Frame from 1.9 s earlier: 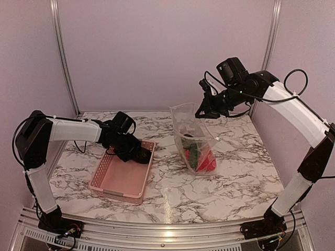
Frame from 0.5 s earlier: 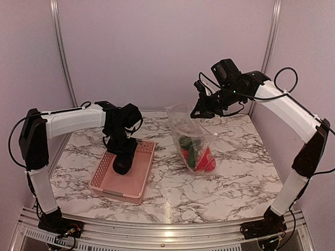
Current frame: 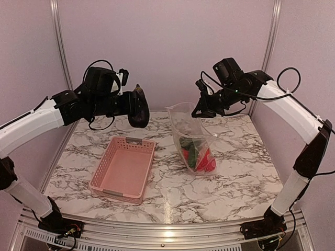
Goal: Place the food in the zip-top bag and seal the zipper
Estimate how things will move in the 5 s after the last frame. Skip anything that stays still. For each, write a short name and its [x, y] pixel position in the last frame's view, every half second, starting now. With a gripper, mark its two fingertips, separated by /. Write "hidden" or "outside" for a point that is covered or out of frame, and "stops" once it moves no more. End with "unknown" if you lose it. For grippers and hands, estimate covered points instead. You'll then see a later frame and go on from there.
purple eggplant: [139, 108] [171, 90] [181, 103] [184, 118] [188, 142] [188, 144] [184, 146] hidden hidden hidden [191, 165]
clear zip-top bag: [193, 140] [194, 140] [195, 141] [196, 141] [195, 141] [195, 143] [195, 150] [197, 154] [198, 157] stops
green cucumber: [192, 155] [193, 155] [194, 155] [194, 156] [194, 156] [194, 154] [194, 148] hidden hidden [198, 173] [203, 173]
red pepper: [206, 161] [207, 162] [207, 162] [207, 162] [207, 162] [208, 163] [208, 165] hidden hidden [207, 168] [209, 171]
bunch of small red fruits: [190, 156] [191, 157] [192, 157] [193, 157] hidden hidden hidden hidden hidden hidden [192, 179]
robot's left gripper: [132, 105]/[145, 103] [163, 81]/[175, 79] [169, 98]/[184, 98] [173, 111]/[192, 112] [168, 77]/[194, 82] [167, 112]/[174, 129] [182, 143]/[184, 161] [184, 160]/[184, 178] [187, 170]/[187, 179] [198, 164]/[198, 166] [199, 149]/[199, 150]
robot's right gripper: [193, 115]/[193, 115] [196, 116]/[196, 116] [199, 114]/[199, 114] [198, 113]/[198, 113] [198, 115]/[198, 115] [199, 117]/[199, 117] [196, 128]/[196, 128] [196, 131]/[196, 131] [196, 133]/[196, 133] [197, 134]/[197, 134] [210, 109]/[212, 112]

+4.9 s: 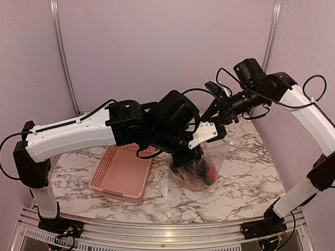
purple eggplant: [192, 165] [190, 162] [186, 162] [183, 162] [181, 161] [180, 162] [187, 158] [193, 159] [190, 164] [187, 169] [185, 170]
clear zip-top bag: [199, 159] [197, 157] [194, 156] [190, 157] [187, 156] [187, 157] [193, 154] [197, 155] [194, 160] [191, 165] [189, 166]
green cucumber: [204, 174] [201, 171] [198, 170] [196, 171] [195, 170] [195, 170] [203, 164] [209, 164] [206, 169] [204, 174] [203, 175]
red pepper: [209, 172] [209, 169] [207, 168] [205, 170] [204, 168] [203, 168] [213, 164] [219, 165] [217, 170] [216, 176] [214, 177]
bunch of small red fruits: [192, 179] [192, 179] [190, 180] [188, 182] [187, 182] [187, 183] [199, 178] [210, 179] [207, 184] [204, 190] [203, 191]
robot's left gripper: [201, 154]/[201, 154] [192, 153]/[192, 153] [196, 142]/[196, 143] [194, 140]/[194, 140] [191, 137]/[191, 137] [190, 138]/[190, 138] [185, 128]/[186, 129] [193, 113]/[201, 126] [202, 112]/[209, 126] [205, 122]/[208, 131] [203, 125]/[205, 133]
robot's right gripper: [201, 120]/[203, 122] [223, 127]/[225, 129] [227, 130]/[229, 129] [218, 130]/[220, 128] [213, 130]/[215, 128] [213, 130]/[213, 129] [219, 122]/[219, 122] [212, 128]/[212, 128] [212, 127]/[212, 127] [208, 132]/[208, 132] [203, 135]/[203, 135]

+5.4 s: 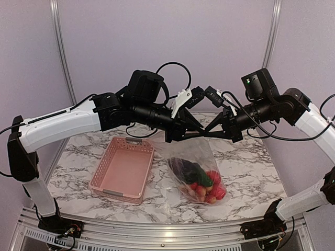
robot's left gripper: [202, 129]/[203, 133] [200, 130]/[201, 135] [199, 132]/[201, 135] [200, 132]/[201, 134] [198, 131]/[199, 132] [188, 134]/[188, 136] [189, 132]/[189, 133] [189, 132]/[190, 133] [189, 131]/[190, 134] [190, 129]/[191, 131] [190, 130]/[190, 131]
robot's right gripper: [203, 134]/[203, 134] [204, 134]/[204, 134] [204, 134]/[204, 134] [204, 134]/[204, 134] [204, 131]/[204, 131] [216, 119]/[216, 119] [202, 129]/[204, 124] [193, 132]/[194, 129] [192, 132]/[192, 132] stops

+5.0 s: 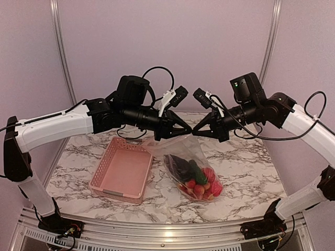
purple eggplant: [178, 167] [181, 164] [187, 162] [190, 161] [187, 161] [187, 162] stops
clear zip-top bag: [185, 165] [190, 158] [196, 155] [199, 153] [196, 155] [196, 158] stops
green cucumber: [197, 172] [203, 167] [208, 163] [212, 161] [208, 166] [208, 168] stops
red pepper: [207, 175] [211, 165] [213, 159] [215, 156] [214, 163] [214, 166] stops
bunch of small red fruits: [199, 189] [203, 181] [207, 176] [208, 174] [206, 179] stops
robot's left gripper: [190, 130]/[190, 131] [189, 129]/[190, 130] [177, 140]/[178, 142] [166, 146]/[169, 151] [179, 128]/[185, 137] [185, 137]/[186, 139] [186, 136]/[188, 141] [188, 132]/[190, 135] [188, 133]/[189, 134] [176, 138]/[176, 140] [164, 144]/[164, 146]
robot's right gripper: [193, 132]/[193, 132] [207, 123]/[207, 123] [220, 117]/[220, 117] [221, 116]/[221, 116] [217, 121]/[217, 121] [212, 129]/[214, 125] [204, 130]/[204, 130] [204, 132]/[204, 132] [205, 131]/[205, 131] [208, 130]/[208, 130] [208, 130]/[208, 130]

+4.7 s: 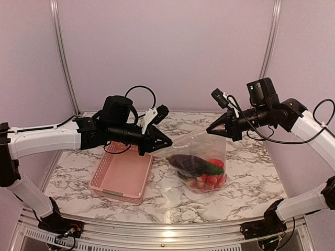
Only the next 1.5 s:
robot's left gripper: [170, 142]/[171, 144] [160, 146]/[161, 148] [155, 148]/[157, 152] [143, 115]/[158, 127]
robot's right gripper: [208, 130]/[208, 130] [208, 130]/[208, 130] [208, 129]/[208, 129] [202, 118]/[206, 112]

